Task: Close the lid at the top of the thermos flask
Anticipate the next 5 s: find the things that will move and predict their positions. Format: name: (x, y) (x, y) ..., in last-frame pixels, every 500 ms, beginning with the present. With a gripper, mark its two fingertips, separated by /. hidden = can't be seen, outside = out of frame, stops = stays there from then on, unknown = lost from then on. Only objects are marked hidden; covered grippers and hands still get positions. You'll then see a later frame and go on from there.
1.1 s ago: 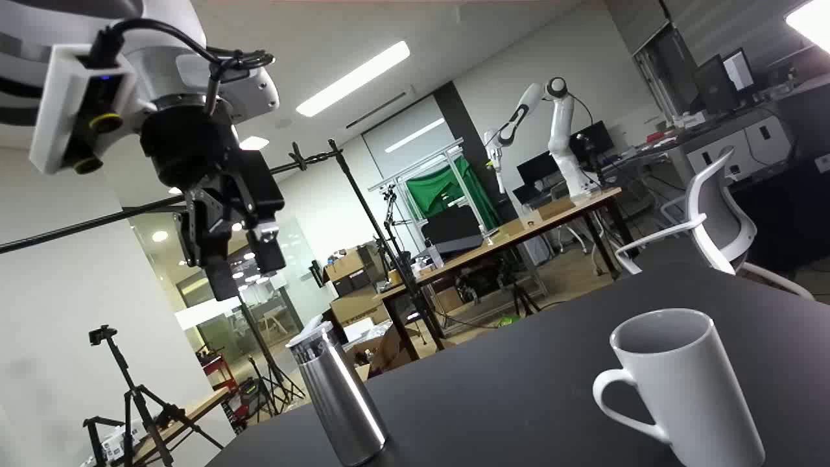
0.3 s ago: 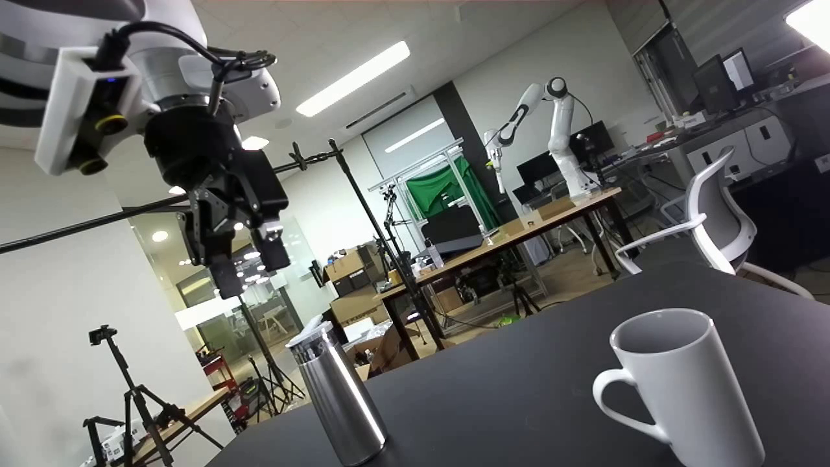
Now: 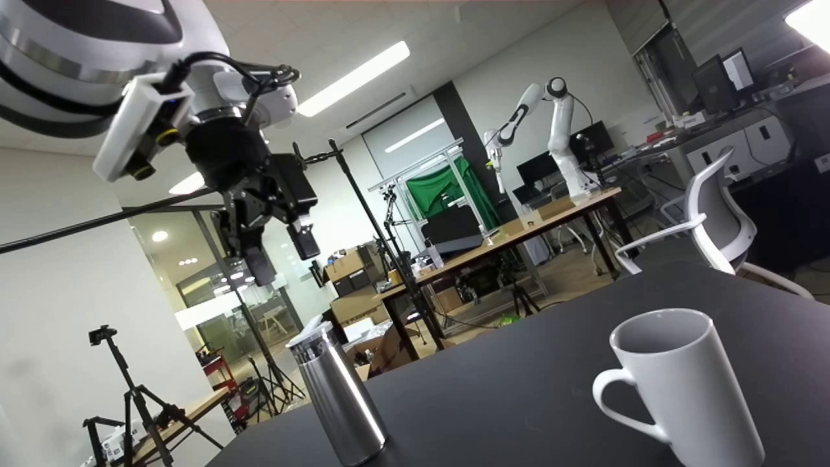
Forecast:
gripper: (309, 259)/(266, 283) (328, 258)/(310, 268) (303, 267)/(303, 267) (304, 267)/(303, 267) (304, 267)/(304, 267) (310, 273)/(310, 273) (304, 294)/(304, 295) (310, 307)/(309, 307) (315, 312)/(314, 312) (315, 318)/(315, 318) (316, 321)/(316, 321)

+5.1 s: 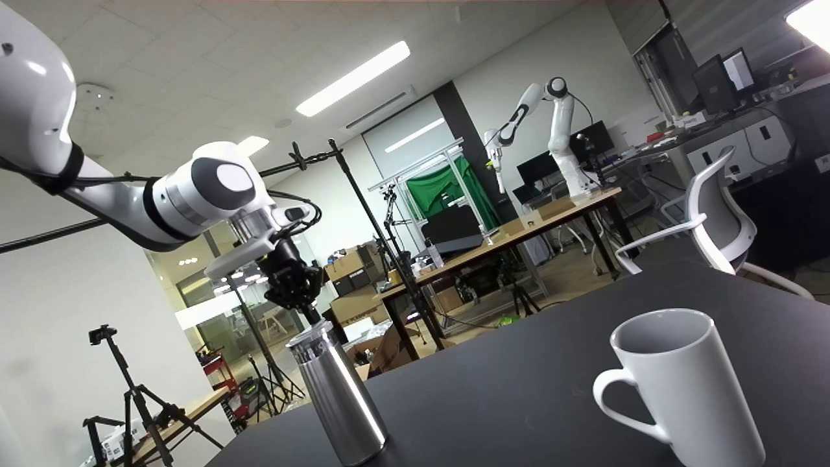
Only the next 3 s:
gripper: (316, 321)/(315, 321) (315, 325)/(315, 325) (316, 325)/(316, 325) (315, 319)/(315, 319) (285, 291)/(284, 291) (302, 273)/(281, 282) (323, 277)/(284, 294)

